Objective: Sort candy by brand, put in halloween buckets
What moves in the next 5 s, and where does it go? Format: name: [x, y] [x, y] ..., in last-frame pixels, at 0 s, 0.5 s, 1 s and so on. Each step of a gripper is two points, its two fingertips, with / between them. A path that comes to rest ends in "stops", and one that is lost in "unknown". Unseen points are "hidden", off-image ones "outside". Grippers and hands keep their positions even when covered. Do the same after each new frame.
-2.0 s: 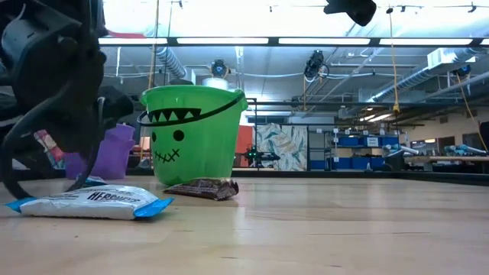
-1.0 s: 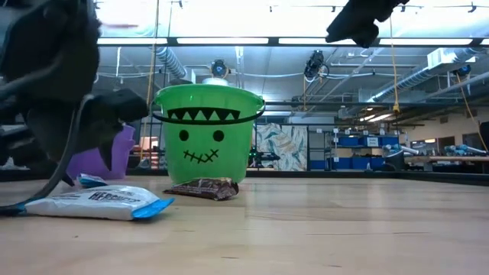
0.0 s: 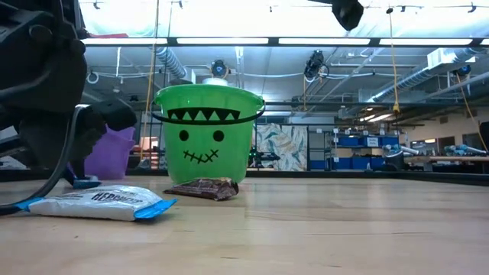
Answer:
white and blue candy bar: [85, 182] [55, 170] [61, 102] [117, 25] [111, 30] [104, 34] [98, 38] [93, 86] hidden hidden hidden
robot's left gripper: [72, 192]/[70, 193] [42, 167]/[42, 167] [51, 105]/[51, 105] [116, 24]/[116, 24] outside outside [103, 37]/[103, 37] [97, 87]/[97, 87] [93, 107]/[95, 107] [98, 109]/[117, 104] outside

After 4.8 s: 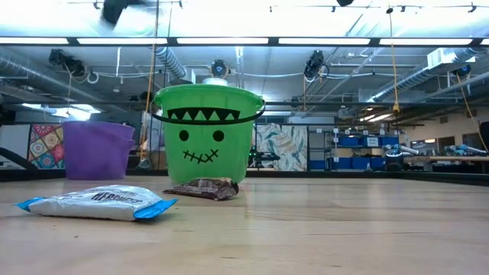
robot's left gripper: [166, 14]/outside outside outside outside outside outside outside stops
robot's right gripper: outside outside outside [334, 19]/[318, 44] [298, 97]/[295, 110] [266, 171]/[267, 186] [250, 156]/[256, 168] [266, 7]/[268, 27] [259, 85]/[263, 100] [233, 148]/[252, 166] [214, 171]/[240, 190]

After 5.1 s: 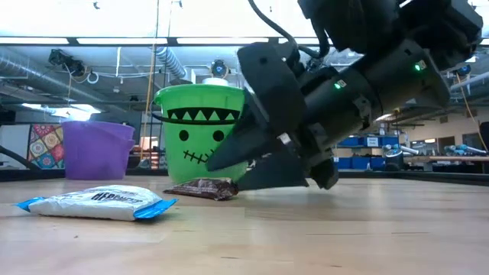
brown candy bar: [203, 189] [194, 189] [186, 189] [189, 170] [197, 147] [248, 63] hidden hidden hidden [204, 31] [214, 69]
robot's right gripper: [209, 166]/[237, 186] [172, 185]/[207, 198] [182, 206]/[206, 213] [185, 204]/[186, 205] [208, 138]/[208, 138] [262, 84]/[262, 84] outside outside outside [215, 32]/[215, 32] [225, 73]/[225, 73]

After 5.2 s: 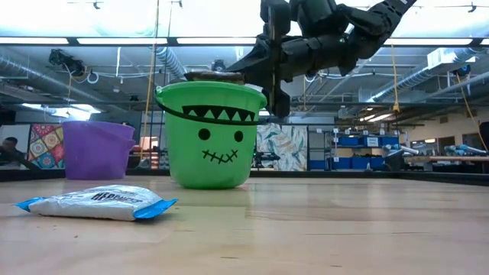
robot's left gripper: outside outside [133, 18]/[127, 16] [130, 98]/[116, 102] [155, 120]/[147, 127] [189, 69]/[193, 64] [185, 118]/[193, 110] [193, 132]/[199, 124] [195, 142]/[195, 142] [192, 160]/[192, 160] [184, 171]/[184, 171]
robot's right gripper: [224, 73]/[224, 76] [225, 64]/[227, 84] outside outside outside outside outside outside outside outside outside

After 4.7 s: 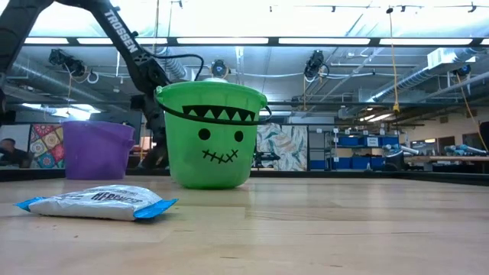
green Halloween bucket: [211, 133] [211, 133] [212, 133] [219, 132] [226, 131] stops
robot's left gripper: [187, 168]/[187, 168] [188, 169]/[188, 169] [191, 164]/[191, 164] [188, 176]/[188, 176] [196, 180]/[196, 180] [202, 180]/[202, 180] [211, 160]/[211, 160] [206, 158]/[210, 155] [202, 160]/[207, 160] [204, 177]/[208, 178] [205, 181]/[207, 182]

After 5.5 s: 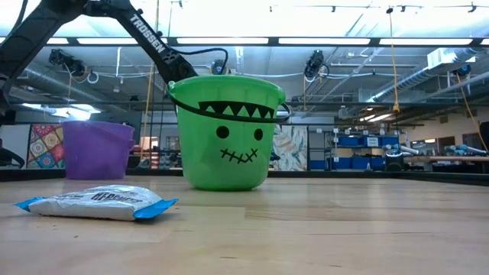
white and blue candy bar: hidden hidden hidden [199, 80] [179, 56] [152, 37] [126, 36] [106, 70] [98, 116] hidden hidden
robot's left gripper: [202, 175]/[203, 176] [207, 145]/[207, 145] [201, 105]/[201, 105] [199, 74]/[199, 74] [180, 49]/[180, 49] [153, 29]/[153, 29] [130, 32]/[130, 32] [110, 55]/[110, 55] [104, 55]/[111, 55] [159, 23]/[165, 15] outside

